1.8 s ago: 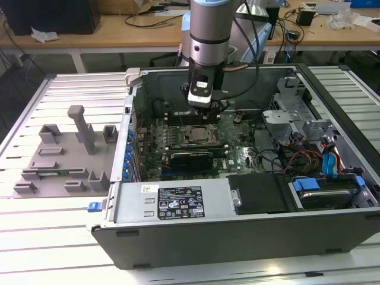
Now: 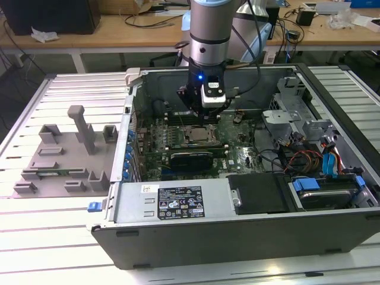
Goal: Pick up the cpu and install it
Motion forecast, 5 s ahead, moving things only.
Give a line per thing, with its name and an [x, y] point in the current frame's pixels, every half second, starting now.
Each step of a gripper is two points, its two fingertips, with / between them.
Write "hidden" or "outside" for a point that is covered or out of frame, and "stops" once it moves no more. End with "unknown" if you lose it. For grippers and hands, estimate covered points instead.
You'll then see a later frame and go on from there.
gripper: [202, 125]/[201, 124] [202, 125]/[201, 125] [201, 125]/[201, 125] [201, 126]/[201, 126] [201, 127]/[201, 127] [202, 128]/[201, 128] [201, 129]/[200, 129] [198, 131]/[198, 131] [196, 131]/[196, 131] [190, 135]/[190, 135] [192, 134]/[191, 134]

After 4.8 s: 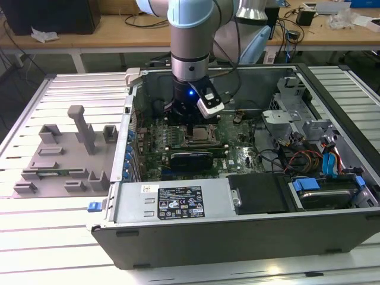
gripper: [191, 134]/[190, 134] [193, 134]/[193, 134] [198, 133]/[198, 133] [202, 133]/[202, 133] [205, 133]/[205, 133] [205, 132]/[205, 132] [201, 131]/[201, 131] [193, 132]/[193, 132] stops

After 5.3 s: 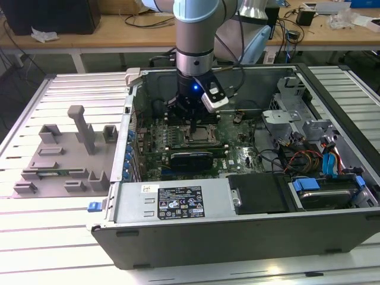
metal CPU socket lever: [185, 133] [185, 133] [186, 134] [191, 137] [196, 139] stops

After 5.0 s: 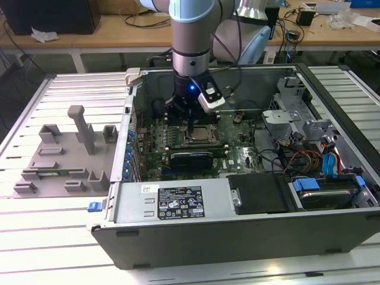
gripper: [191, 129]/[191, 129] [191, 126]/[191, 126] [191, 124]/[191, 124] [191, 121]/[191, 121] [191, 121]/[191, 121] [198, 121]/[198, 121] [200, 123]/[200, 123] [202, 126]/[201, 126] [203, 125]/[202, 125] stops

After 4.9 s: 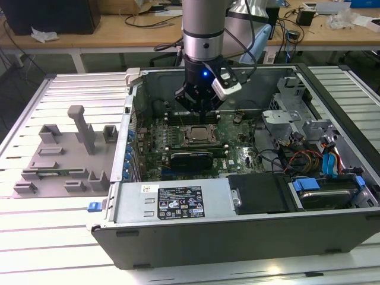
gripper: [203, 123]/[202, 123] [203, 123]/[202, 123] [202, 122]/[202, 122] [193, 123]/[192, 123] [181, 123]/[181, 123] [174, 122]/[174, 123] [173, 117]/[173, 117] [172, 112]/[172, 112] [172, 111]/[172, 111] [175, 111]/[175, 111] [183, 111]/[183, 111]

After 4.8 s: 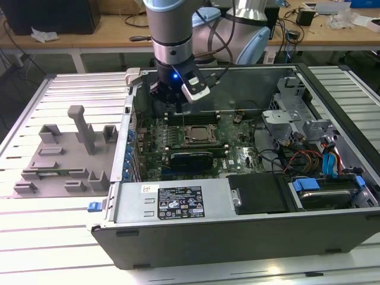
metal CPU socket lever: [183, 119] [191, 119] [195, 120] stops
gripper: [181, 111]/[181, 111] [187, 111]/[187, 111] [193, 111]/[193, 111] [194, 112]/[194, 112] [195, 113]/[194, 113] [196, 115]/[196, 115] [198, 116]/[198, 116] stops

